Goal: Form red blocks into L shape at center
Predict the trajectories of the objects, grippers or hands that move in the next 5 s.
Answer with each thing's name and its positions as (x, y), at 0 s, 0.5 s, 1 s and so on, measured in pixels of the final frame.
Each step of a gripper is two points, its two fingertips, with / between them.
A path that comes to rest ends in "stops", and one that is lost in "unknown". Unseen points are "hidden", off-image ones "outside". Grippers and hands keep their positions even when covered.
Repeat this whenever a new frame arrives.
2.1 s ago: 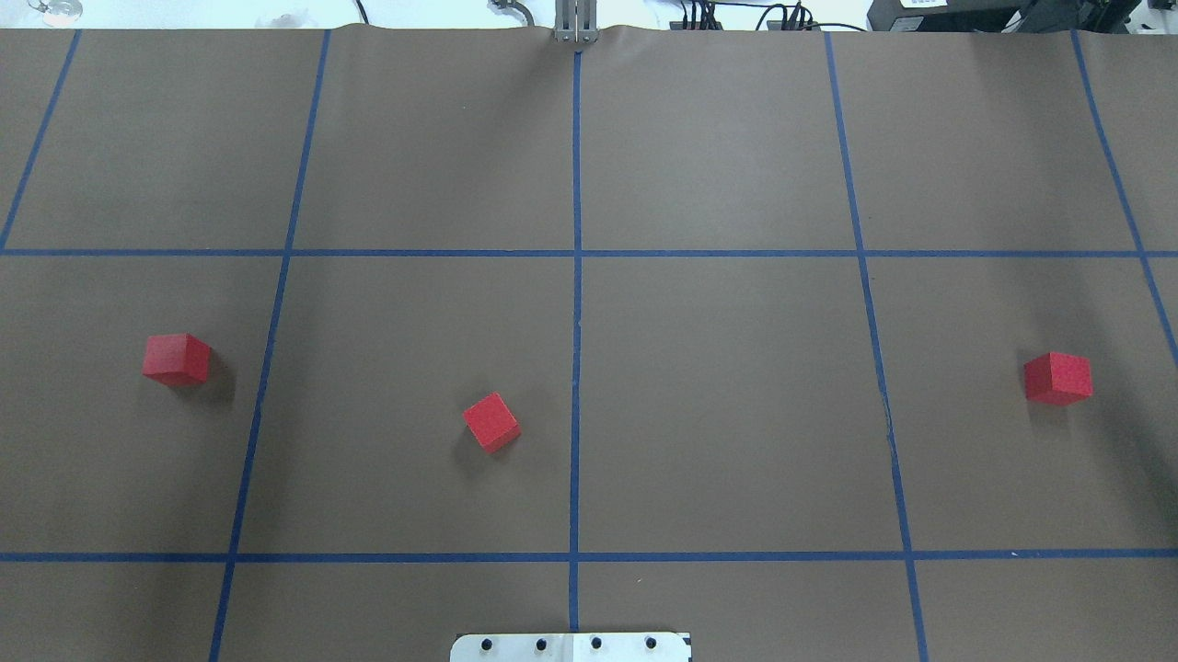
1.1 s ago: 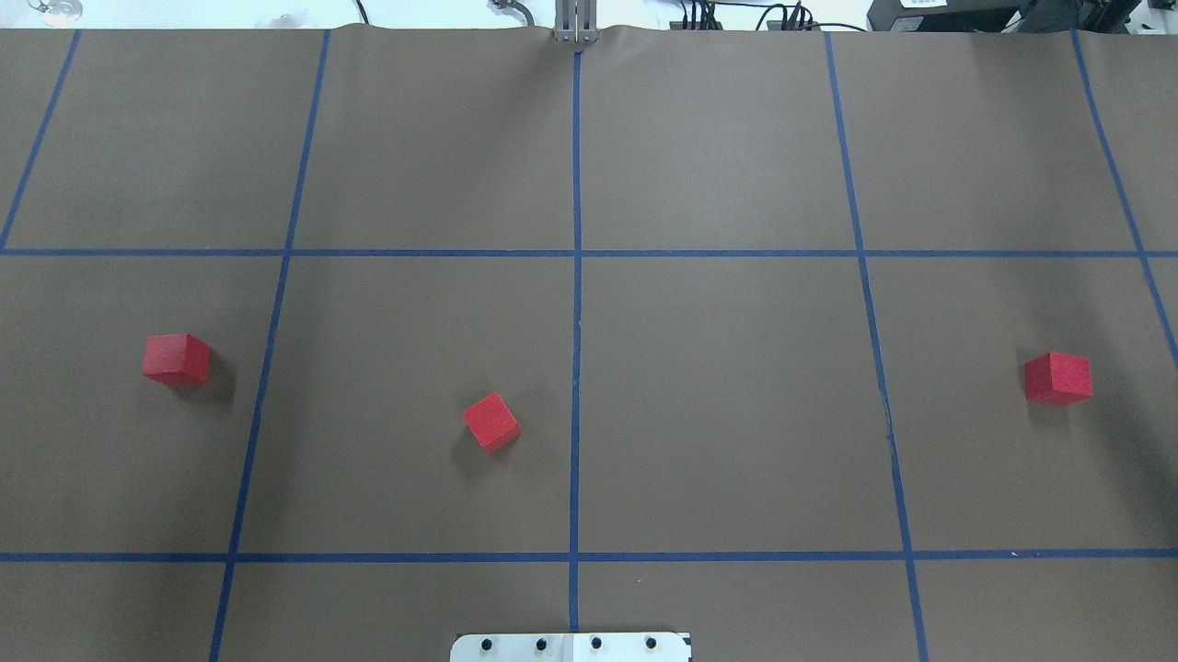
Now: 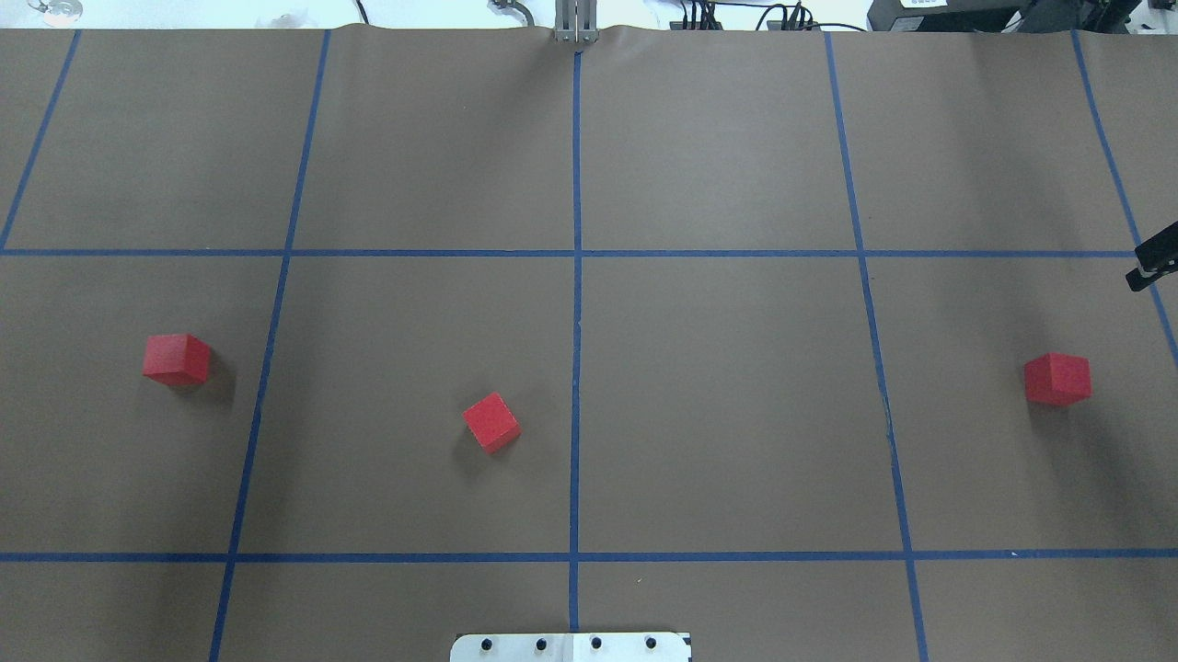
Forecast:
red block: (1057, 379) (1057, 379) (1057, 379) (1057, 379) (1056, 379) (1055, 381) (972, 335) (792, 315) (655, 335) (593, 357) (577, 371)
robot's right gripper: (1135, 287)/outside (1093, 334)/(1166, 333) (1064, 353)/(1133, 352) (1055, 360)/(1122, 363) (1037, 375)/(1102, 377) (1043, 382)/(1084, 383) (976, 339)/(1013, 341) (762, 305)/(801, 312) (613, 331)/(652, 340) (574, 356)/(613, 363) (561, 371)/(599, 378)

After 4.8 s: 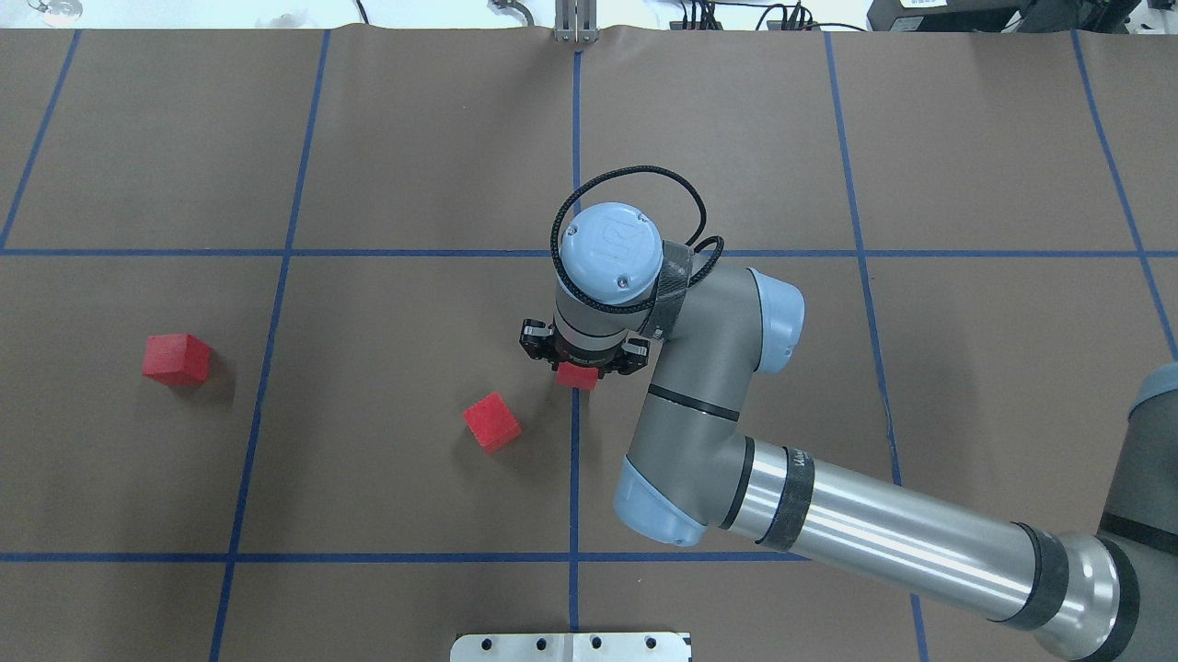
robot's left gripper: outside outside outside outside outside outside outside (86, 262)/(161, 246) (314, 340)/(389, 311) (412, 417)/(479, 379) (446, 424)/(508, 384)
robot's right gripper: (563, 364)/(602, 371) (559, 378)/(598, 383) (559, 381)/(597, 386) (559, 384)/(597, 389) (555, 385)/(598, 391) (546, 371)/(616, 381) (650, 295)/(725, 313) (827, 243)/(901, 253) (896, 241)/(970, 244) stops

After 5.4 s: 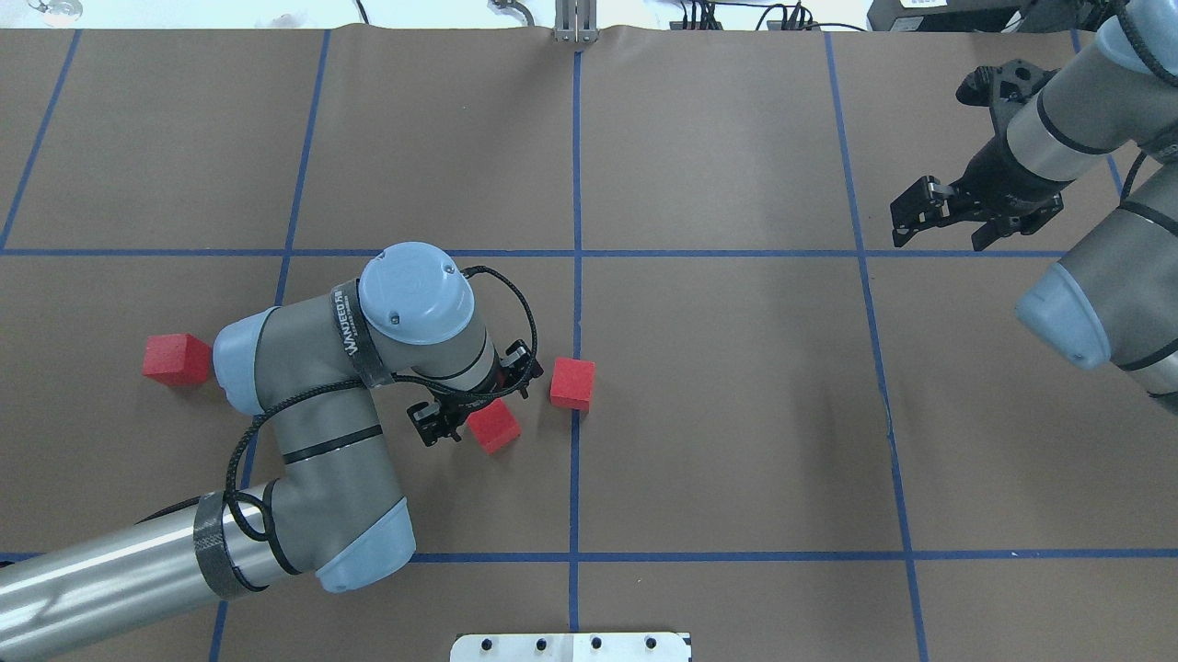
red block: (493, 425) (493, 422) (487, 399) (474, 332) (537, 291) (563, 297) (570, 309) (575, 322) (574, 330) stops
robot's left gripper: (458, 432)/(520, 394) (468, 431)/(510, 405) (464, 402)/(500, 381) (448, 327)/(490, 321) (516, 286)/(555, 286) (544, 290)/(583, 292) (557, 315)/(596, 317) (561, 322)/(600, 324) (553, 327)/(592, 329) stops

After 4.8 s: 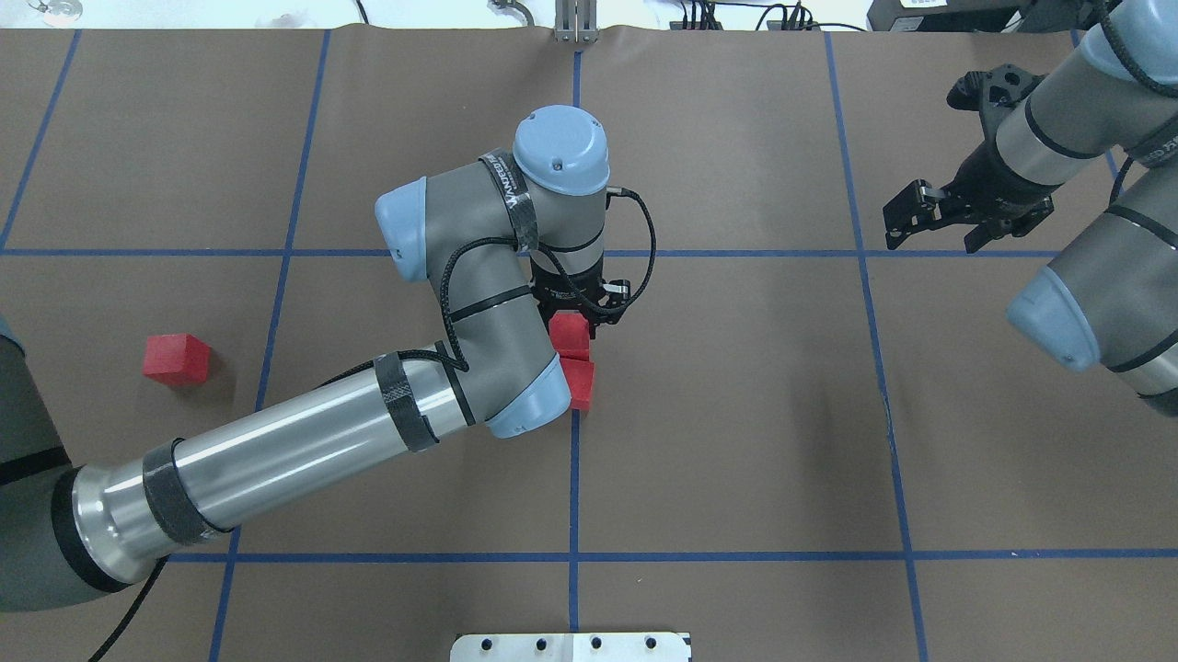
red block: (569, 335) (567, 337) (566, 343) (567, 349) (568, 351) stops
robot's left gripper: (550, 333)/(589, 334) (550, 335)/(589, 336) (546, 341)/(585, 342) (548, 347)/(587, 349) (550, 349)/(589, 351) (550, 350)/(589, 352) (551, 353)/(590, 355) (545, 351)/(615, 354) (486, 352)/(562, 355) (281, 375)/(361, 374) (154, 366)/(232, 366)

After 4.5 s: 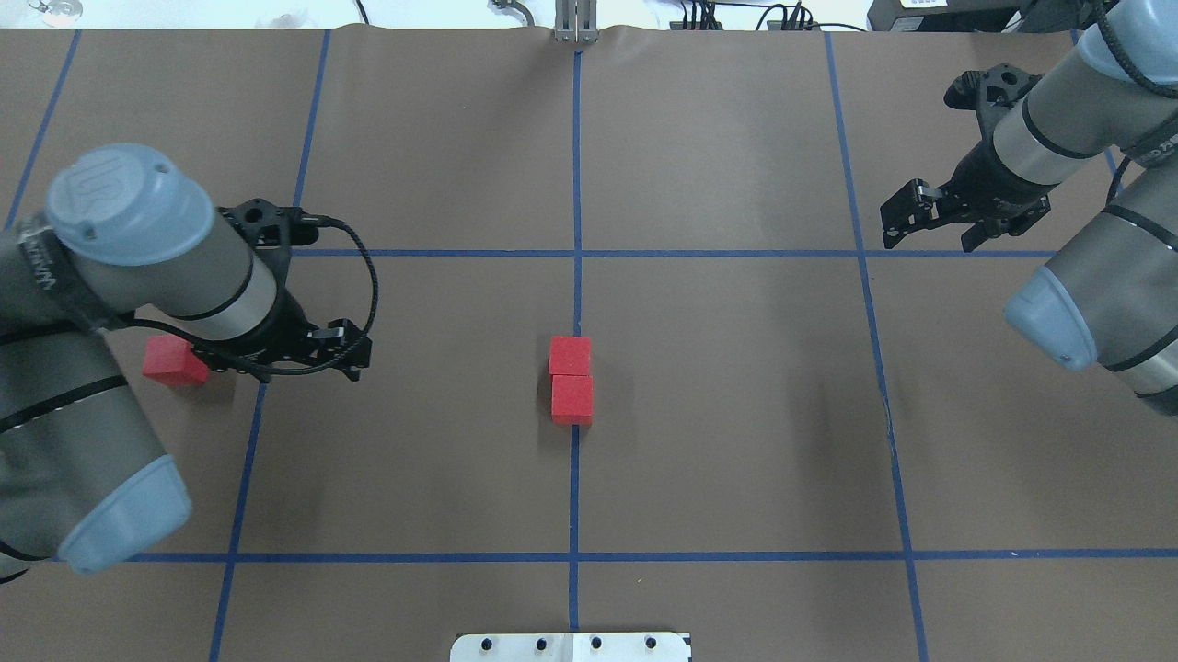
red block: (177, 359) (177, 359) (177, 359) (177, 361) (177, 362) (212, 361) (286, 359) (359, 357) (458, 364) (487, 364) (517, 358)
robot's left gripper: (277, 375)/(357, 374) (152, 366)/(230, 366) (126, 353)/(201, 353) (125, 358)/(194, 354) (134, 359)/(202, 353) (162, 356)/(207, 352) (205, 327)/(249, 321) (328, 355)/(367, 331) (434, 378)/(461, 345) (474, 383)/(486, 345) (504, 378)/(512, 341)

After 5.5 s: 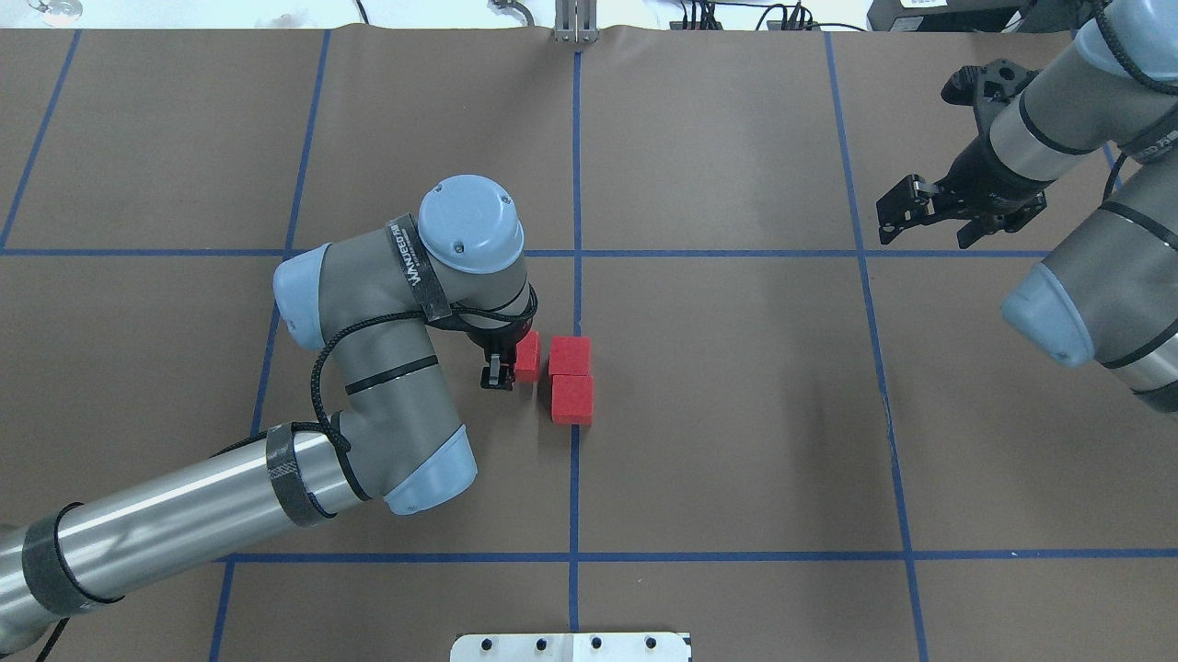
robot's left gripper: (507, 377)/(512, 339) (510, 376)/(514, 338) (514, 375)/(517, 338) (516, 374)/(520, 337) (517, 374)/(520, 337) (523, 372)/(526, 335) (525, 371)/(528, 334) (523, 372)/(526, 335) (523, 376)/(526, 338) (523, 387)/(528, 324) (501, 377)/(510, 313)

